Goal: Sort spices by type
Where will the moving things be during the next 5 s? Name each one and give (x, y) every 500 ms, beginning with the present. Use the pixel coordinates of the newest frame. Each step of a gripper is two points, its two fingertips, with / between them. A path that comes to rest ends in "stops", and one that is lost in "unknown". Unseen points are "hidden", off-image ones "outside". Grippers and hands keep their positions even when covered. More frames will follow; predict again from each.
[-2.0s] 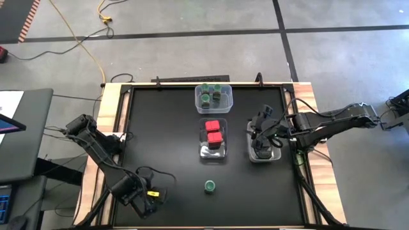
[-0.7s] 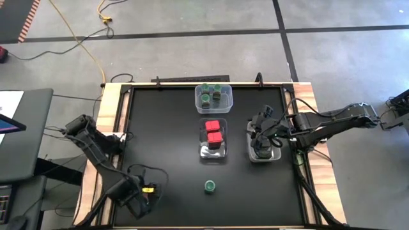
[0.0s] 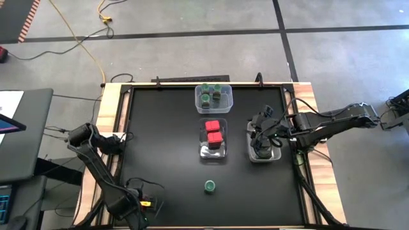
red-lidded spice tin: hidden hidden hidden hidden (213, 133) (219, 141) (217, 145) (217, 146) hidden hidden hidden
robot's left gripper: (130, 202)/(143, 204) (132, 202)/(145, 204) (138, 198)/(147, 200) (162, 157)/(171, 161) (210, 126)/(215, 134) (214, 140)/(216, 149) (216, 138)/(218, 148) (218, 142)/(219, 151) (218, 142)/(218, 151) (218, 141)/(219, 151) (215, 141)/(216, 151)

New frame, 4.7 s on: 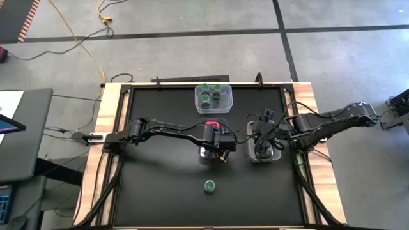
robot's left gripper: (216, 141)/(217, 151) (216, 141)/(216, 151) (217, 142)/(217, 152) (215, 138)/(217, 147) (216, 139)/(216, 148) (214, 139)/(215, 150) (211, 135)/(212, 147) (200, 135)/(203, 147) (198, 145)/(199, 158) (182, 141)/(184, 154) (171, 140)/(172, 152)
robot's right gripper: (248, 136)/(250, 125) (248, 136)/(250, 125) (248, 136)/(250, 125) (248, 136)/(250, 125) (248, 136)/(250, 125) (248, 136)/(250, 125) (248, 136)/(250, 125) (246, 136)/(248, 125) (238, 138)/(240, 127) (225, 142)/(228, 130) (225, 162)/(227, 150)

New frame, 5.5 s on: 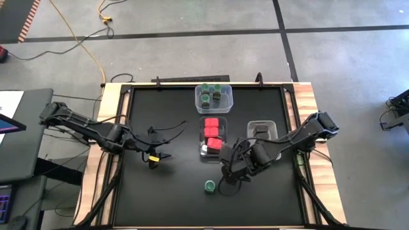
green-capped spice jar: (210, 187) (210, 187) (210, 187) (210, 187) hidden hidden hidden hidden (229, 104) (222, 98) (220, 101)
robot's left gripper: (170, 144)/(171, 156) (170, 144)/(171, 156) (170, 144)/(171, 157) (170, 145)/(171, 157) (170, 145)/(171, 157) (170, 145)/(170, 157) (170, 144)/(170, 157) (171, 138)/(173, 150) (171, 126)/(174, 137) (168, 113)/(173, 123) (167, 111)/(172, 120)
robot's right gripper: (225, 167)/(230, 153) (234, 182)/(237, 165) (216, 195)/(219, 180) (210, 195)/(213, 180) (207, 193)/(210, 180) (207, 190)/(209, 181) (224, 182)/(225, 173) (230, 137)/(233, 127) (224, 106)/(227, 98) (219, 102)/(219, 94) (217, 105)/(216, 98)

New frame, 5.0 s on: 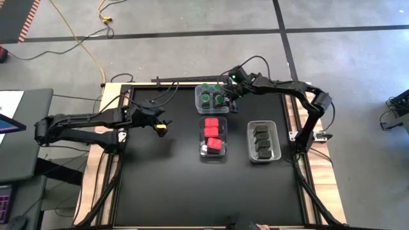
robot's right gripper: (217, 105)/(216, 98) (216, 105)/(215, 98) (217, 106)/(216, 98) (217, 106)/(216, 98) (216, 105)/(216, 97) (216, 105)/(216, 97) (216, 105)/(216, 97) (216, 105)/(216, 97) (216, 104)/(215, 94) (220, 90)/(221, 79) (220, 102)/(223, 91)

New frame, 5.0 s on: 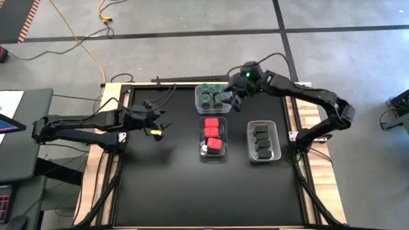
robot's left gripper: (168, 111)/(172, 122) (164, 124)/(166, 136) (157, 125)/(157, 138) (162, 133)/(161, 144) (162, 129)/(162, 141) (162, 135)/(162, 139) stops
robot's right gripper: (220, 102)/(223, 91) (212, 123)/(213, 111) (213, 135)/(214, 123) (217, 141)/(217, 129) (220, 140)/(219, 128) (220, 140)/(219, 128) (220, 140)/(220, 127) (223, 142)/(223, 131) (234, 140)/(234, 129) (246, 147)/(245, 135) (256, 143)/(254, 131)

